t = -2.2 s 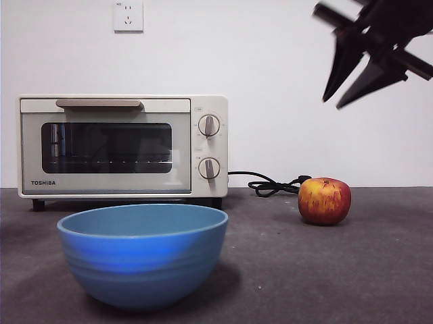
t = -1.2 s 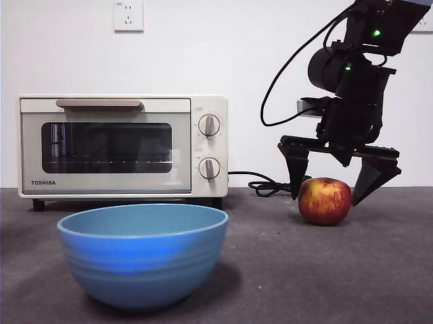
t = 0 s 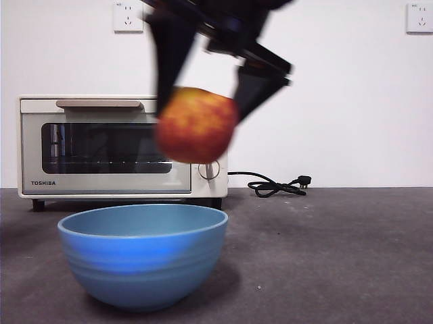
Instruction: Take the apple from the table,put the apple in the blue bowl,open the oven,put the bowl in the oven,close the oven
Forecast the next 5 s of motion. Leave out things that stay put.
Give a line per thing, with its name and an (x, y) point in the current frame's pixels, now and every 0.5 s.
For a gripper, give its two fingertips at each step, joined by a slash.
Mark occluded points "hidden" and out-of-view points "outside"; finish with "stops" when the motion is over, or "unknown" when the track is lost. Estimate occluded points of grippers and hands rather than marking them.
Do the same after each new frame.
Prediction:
red and yellow apple: (196, 125) (161, 138) (154, 197) (129, 237) (119, 259) (150, 255) (157, 245) (163, 243) stops
blue bowl: (143, 255) (143, 255) (142, 255) (134, 253) (118, 248) (146, 248) (149, 253) (149, 257) stops
left gripper: outside outside outside (48, 56)/(52, 53) (74, 81)/(78, 78) (79, 75)/(83, 71) (79, 74)/(83, 71) (84, 90)/(88, 88) (101, 99)/(105, 97) (95, 101)/(99, 99) (66, 115)/(70, 113)
right gripper: (158, 117)/(234, 124) (113, 132)/(206, 135) (104, 181)/(201, 185) (94, 173)/(195, 190) (131, 161)/(212, 173) (163, 168)/(238, 174) (172, 179)/(241, 181) (237, 167)/(264, 168) (307, 119)/(311, 119) (368, 53)/(373, 54) (397, 12)/(401, 13)

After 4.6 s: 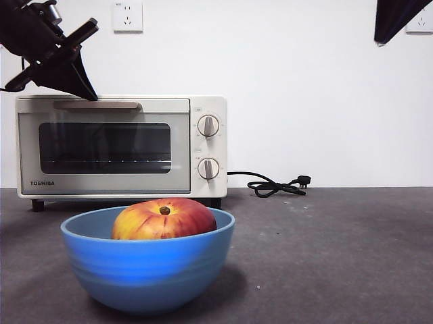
red and yellow apple: (164, 243) (166, 244) (166, 244) (166, 244) (166, 244) (166, 244) (145, 193) (110, 146) (109, 127) (142, 133) (148, 136)
blue bowl: (148, 258) (150, 258) (150, 258) (150, 258) (150, 258) (150, 258) (136, 206) (105, 156) (104, 133) (136, 138) (143, 141)
toaster oven door with glass window: (104, 146) (97, 150) (91, 179) (87, 200) stops
left gripper: (93, 101)/(97, 99) (61, 118)/(66, 116) (48, 160)/(54, 157) (30, 170)/(36, 167) (2, 99)/(10, 95) outside outside outside outside outside outside
right gripper: (378, 43)/(382, 45) (400, 8)/(404, 9) (398, 7)/(402, 7) (364, 31)/(373, 36) (240, 139)/(273, 155) (197, 216)/(240, 229) (192, 181)/(211, 186) (160, 142)/(165, 146) (147, 129)/(149, 134) (171, 133)/(174, 138) (177, 135)/(180, 139)

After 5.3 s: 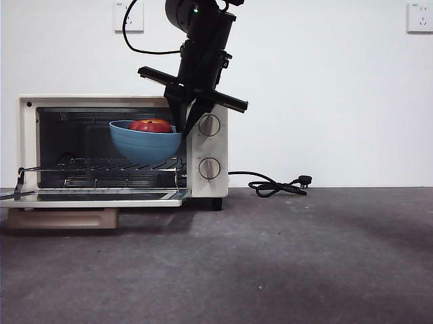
blue bowl: (145, 141) (147, 148) (145, 149) (148, 149) (150, 149) (150, 149) (150, 149) (150, 149) (150, 149) (150, 147) (151, 141)
toaster oven door with glass window: (87, 200) (87, 200) (87, 200) (87, 200) (87, 200) (87, 200) (87, 200) (87, 200) (87, 200) (86, 196) (89, 175)
right gripper: (180, 135)/(183, 139) (173, 135)/(184, 140) (172, 131)/(193, 140) (188, 107)/(206, 111) (205, 41)/(222, 46) outside outside outside outside outside outside

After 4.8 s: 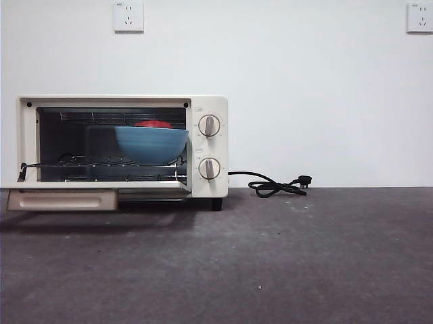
toaster oven door with glass window: (86, 190) (94, 157) (102, 149) (106, 146) stops
left gripper: outside outside (25, 97)/(27, 94) (30, 77)/(31, 74) outside outside outside outside outside outside outside

